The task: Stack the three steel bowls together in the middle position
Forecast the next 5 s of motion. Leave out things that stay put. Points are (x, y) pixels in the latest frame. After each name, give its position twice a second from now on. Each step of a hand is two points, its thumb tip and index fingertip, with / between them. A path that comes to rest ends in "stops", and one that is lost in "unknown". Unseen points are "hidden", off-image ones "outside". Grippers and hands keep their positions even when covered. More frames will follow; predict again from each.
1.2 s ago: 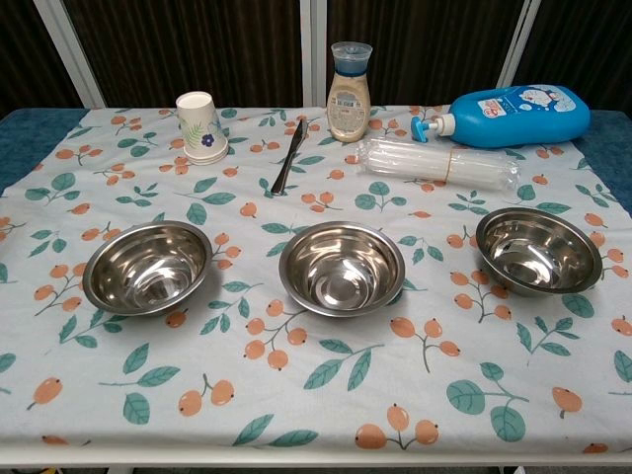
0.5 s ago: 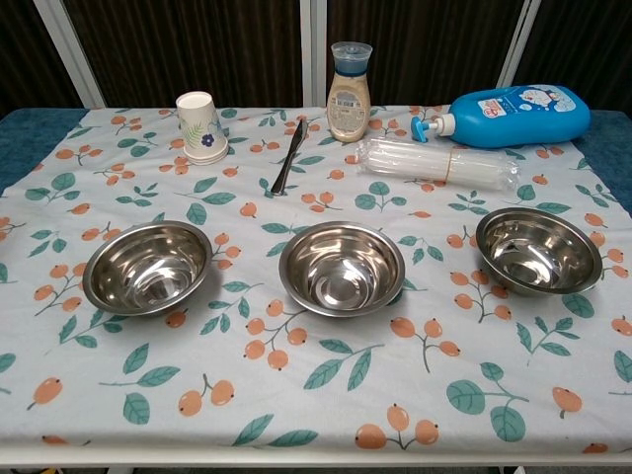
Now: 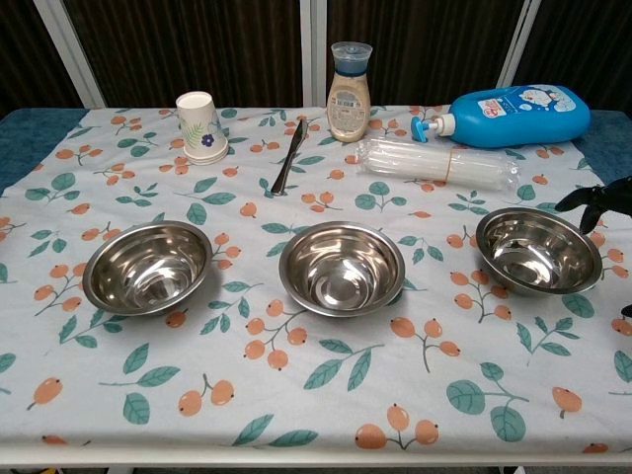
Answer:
steel bowl: (538, 252) (538, 252) (537, 251) (537, 250) (532, 235) (465, 182) (394, 202) (354, 237) (337, 268) stops
right robot hand: (622, 312)/(584, 231) (574, 313)/(542, 247) (552, 305)/(535, 266) (541, 297)/(539, 282) (529, 286)/(538, 272) (465, 246)/(481, 233) (400, 265)/(405, 253) (381, 279)/(358, 257) (428, 280)/(354, 218) (530, 153)/(486, 61) outside

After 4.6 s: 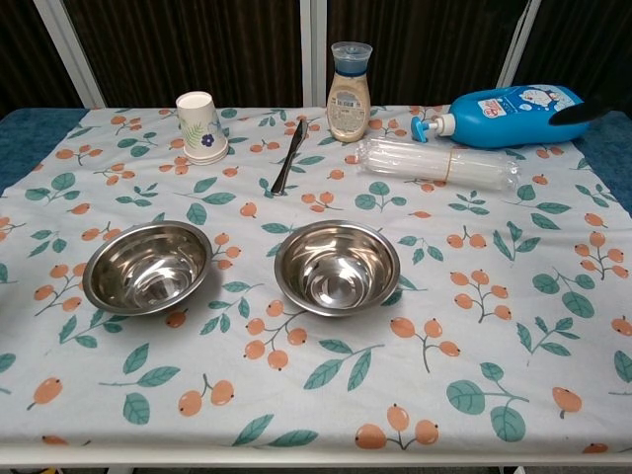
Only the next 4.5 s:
steel bowl: (147, 268) (147, 268) (147, 268) (147, 268) (179, 276) (196, 245) (328, 240) (341, 259) (341, 265) (341, 265)
left robot hand: outside (41, 337)/(116, 270) (87, 334)/(148, 289) (119, 322)/(141, 301) (132, 318)/(139, 305) (148, 293)/(155, 280) (272, 282)/(278, 272) (286, 274)/(354, 240) (94, 199)/(142, 152) outside

